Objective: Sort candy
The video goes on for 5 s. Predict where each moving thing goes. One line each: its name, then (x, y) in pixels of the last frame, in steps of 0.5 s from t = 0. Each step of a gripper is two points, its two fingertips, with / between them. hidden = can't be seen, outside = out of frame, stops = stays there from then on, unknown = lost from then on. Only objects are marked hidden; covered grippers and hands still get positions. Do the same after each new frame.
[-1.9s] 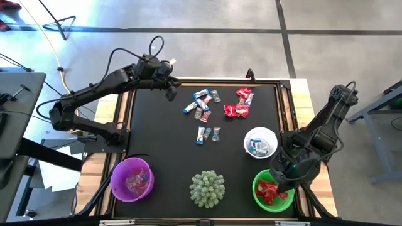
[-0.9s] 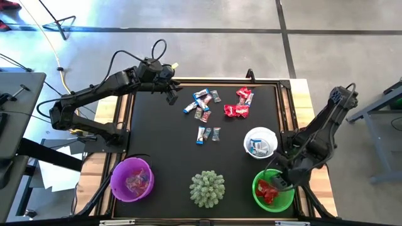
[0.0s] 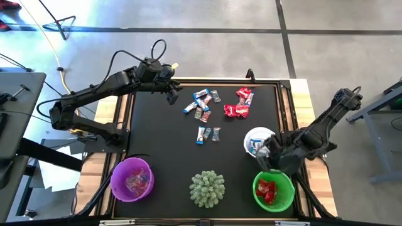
red wrapped candy: (231, 110) (231, 110) (231, 110) (231, 110) (231, 110) (231, 110) (230, 111) (226, 109) (222, 116) (237, 155) (270, 193)
robot's left gripper: (180, 85)/(183, 88) (181, 84)/(183, 87) (180, 82)/(182, 86) (176, 75)/(179, 77) (176, 75)/(179, 78) (176, 75)/(179, 78) (176, 75)/(179, 78) (176, 75)/(179, 78) (176, 74)/(179, 78) (176, 74)/(179, 78) (175, 78)/(177, 81)
robot's right gripper: (254, 167)/(257, 167) (240, 130)/(243, 128) (239, 107)/(243, 106) (232, 113)/(236, 112) (228, 113)/(232, 111) (229, 112)/(233, 110) (229, 112)/(230, 112) (227, 112)/(227, 112) (223, 117)/(223, 117) (238, 157)/(238, 157) (271, 192)/(271, 192)

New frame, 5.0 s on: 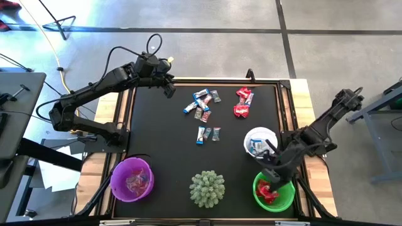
red wrapped candy: (270, 193) (272, 188) (270, 187) (268, 186) stops
red wrapped candy: (241, 110) (241, 110) (241, 110) (241, 110) (241, 110) (241, 110) (240, 111) (239, 111) (239, 112) (236, 116) (230, 117)
robot's left gripper: (175, 78)/(177, 81) (176, 79)/(178, 82) (177, 77)/(179, 80) (180, 71)/(183, 74) (180, 71)/(183, 74) (179, 68)/(181, 72) (181, 59)/(183, 63) stops
robot's right gripper: (271, 192)/(271, 192) (278, 186)/(280, 185) (263, 174)/(265, 171) (244, 130)/(247, 128) (242, 114)/(245, 111) (238, 114)/(242, 109) (241, 114)/(245, 110) (240, 115)/(243, 110) (240, 116)/(241, 115) (236, 120)/(237, 120) (230, 118)/(231, 118)

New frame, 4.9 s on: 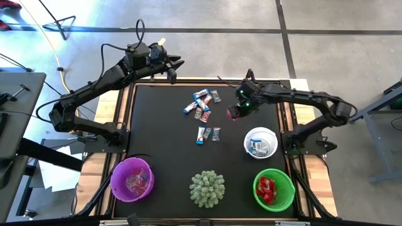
red wrapped candy: (232, 114) (222, 126) (238, 145) (252, 161) (264, 177) (277, 193) stops
robot's left gripper: (181, 58)/(184, 61) (182, 59)/(184, 62) (181, 58)/(184, 61) (180, 60)/(182, 63) (185, 65)/(187, 68) (188, 69)/(191, 72) (188, 68)/(190, 70) (187, 68)/(190, 71) (183, 61)/(185, 64) (180, 59)/(182, 62) (177, 55)/(180, 58)
robot's right gripper: (233, 118)/(233, 117) (223, 130)/(223, 130) (236, 143)/(237, 143) (271, 172)/(272, 172) (285, 189)/(286, 189) (281, 191)/(287, 188) (251, 144)/(257, 141) (250, 90)/(256, 88) (241, 90)/(247, 89) (246, 89)/(251, 89) (240, 96)/(245, 95)

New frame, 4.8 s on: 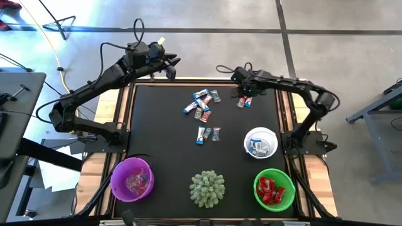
red wrapped candy: (244, 92) (244, 92) (244, 92) (244, 93) (244, 93) (244, 93) (241, 92) (235, 92) (232, 95) (220, 116) (230, 161)
robot's right gripper: (242, 94)/(247, 93) (240, 92)/(244, 91) (242, 90)/(247, 90) (241, 93)/(246, 93) (241, 94)/(246, 94) (242, 94)/(243, 94) (238, 93)/(238, 93) (232, 91)/(232, 91) (232, 96)/(232, 96) (221, 116)/(221, 116) (230, 160)/(230, 160)

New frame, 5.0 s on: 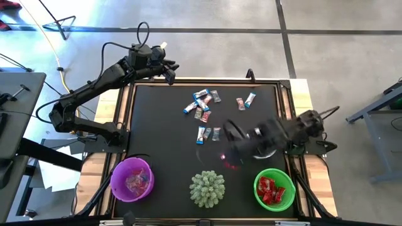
red wrapped candy: (230, 161) (236, 178) (244, 187) (256, 183) (267, 184) (268, 190) (271, 196) stops
robot's left gripper: (176, 63)/(179, 65) (179, 66)/(181, 69) (180, 67)/(182, 69) (181, 61)/(184, 63) (181, 61)/(184, 63) (181, 61)/(184, 63) (185, 78)/(187, 81) (181, 88)/(182, 91) (175, 74)/(177, 77) (176, 69)/(179, 72) (178, 64)/(180, 67)
robot's right gripper: (230, 160)/(230, 160) (242, 189)/(242, 189) (245, 191)/(245, 191) (263, 183)/(263, 183) (281, 193)/(282, 193) (265, 178)/(270, 176) (245, 146)/(249, 142) (244, 117)/(248, 113) (255, 100)/(259, 97) (242, 96)/(247, 94) (244, 102)/(249, 103)

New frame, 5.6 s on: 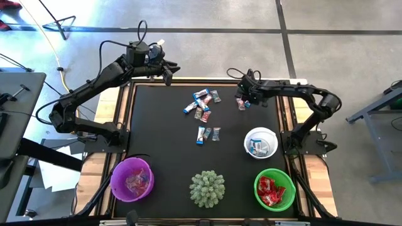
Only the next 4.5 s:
blue and white candy bar: (250, 100) (250, 100) (249, 100) (248, 100) (246, 102) (241, 103) (240, 118) (252, 138) (259, 146) (260, 146)
robot's left gripper: (177, 65)/(180, 68) (177, 65)/(180, 68) (177, 65)/(180, 68) (177, 65)/(180, 68) (177, 65)/(180, 68) (178, 65)/(180, 68) (177, 68)/(179, 71) (183, 71)/(185, 73) (188, 77)/(190, 79) (189, 78)/(190, 82)
robot's right gripper: (245, 98)/(249, 100) (247, 97)/(251, 98) (245, 100)/(249, 102) (245, 102)/(249, 104) (245, 104)/(246, 105) (241, 99)/(242, 100) (237, 118)/(238, 119) (259, 149)/(261, 149) (264, 145)/(267, 145) (255, 137)/(259, 137)

